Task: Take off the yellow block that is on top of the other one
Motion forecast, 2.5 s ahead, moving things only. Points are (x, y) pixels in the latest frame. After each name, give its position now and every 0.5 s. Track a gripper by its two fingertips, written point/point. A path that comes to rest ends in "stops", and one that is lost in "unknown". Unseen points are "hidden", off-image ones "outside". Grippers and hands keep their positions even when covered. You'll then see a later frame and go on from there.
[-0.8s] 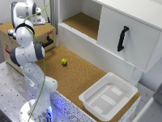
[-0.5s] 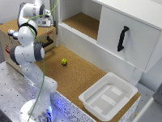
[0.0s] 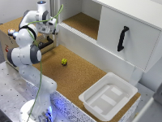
gripper: (54, 35)/(45, 34) (56, 43)/(49, 41) (58, 49)/(52, 47) (58, 51)/(56, 50) (59, 54)/(59, 54) (63, 56)/(63, 56)

